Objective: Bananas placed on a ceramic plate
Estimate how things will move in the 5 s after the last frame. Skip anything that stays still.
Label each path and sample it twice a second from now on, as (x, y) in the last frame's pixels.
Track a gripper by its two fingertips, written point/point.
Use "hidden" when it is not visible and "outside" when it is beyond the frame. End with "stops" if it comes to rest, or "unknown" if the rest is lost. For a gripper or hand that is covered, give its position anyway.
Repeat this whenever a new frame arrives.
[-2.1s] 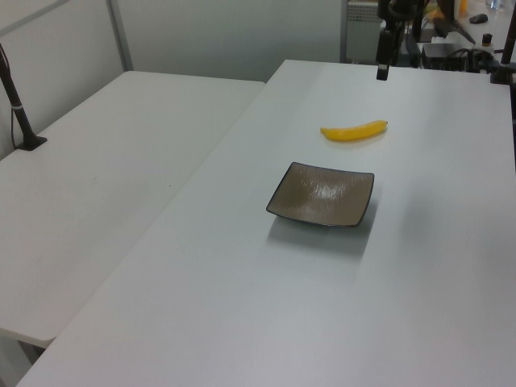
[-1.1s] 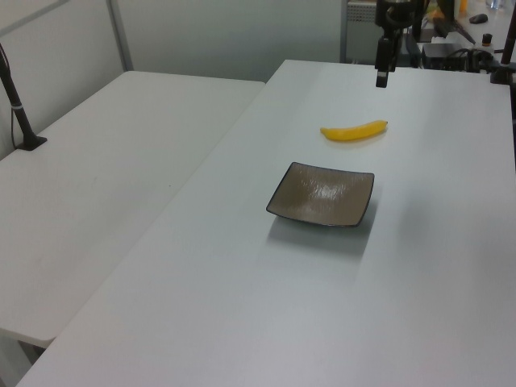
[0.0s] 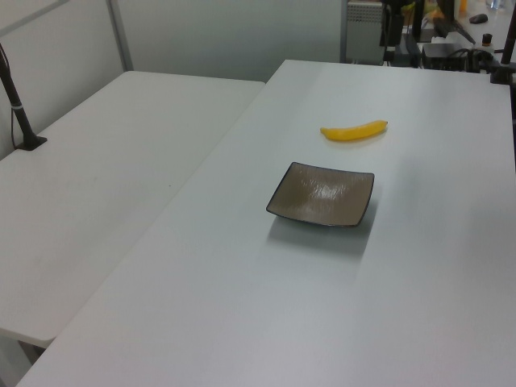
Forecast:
yellow banana: (355, 132) (355, 132) (355, 132) (355, 132) (355, 132) (355, 132) (358, 133) (360, 133) (360, 123) (365, 98) (371, 69)
black robot gripper: (388, 60)/(383, 45) (373, 61)/(372, 46) (369, 75)/(369, 58) (360, 93)/(360, 76) (354, 117)/(354, 99) (358, 136)/(355, 117) (358, 141)/(355, 128) (357, 141)/(356, 133) (357, 131)/(356, 123) (363, 106)/(361, 98) (370, 78)/(369, 70)

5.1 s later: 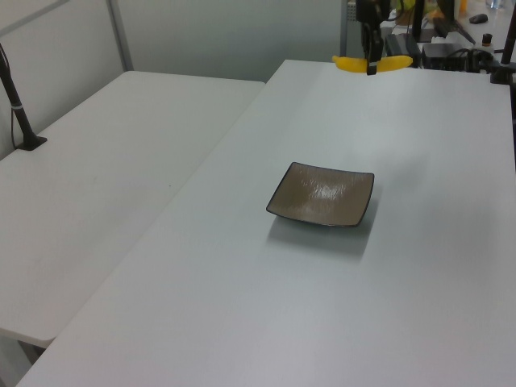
yellow banana: (373, 65) (369, 78) (354, 114) (332, 160) (324, 186) (322, 192) (325, 200) (321, 199) (317, 196) stops
black robot gripper: (372, 73)/(370, 65) (366, 88)/(366, 79) (349, 123)/(349, 114) (325, 170)/(326, 161) (316, 195)/(319, 186) (314, 202)/(317, 192) (313, 205)/(318, 185) (331, 164)/(335, 143) (368, 104)/(370, 86) (400, 63)/(404, 48) (391, 65)/(401, 50)

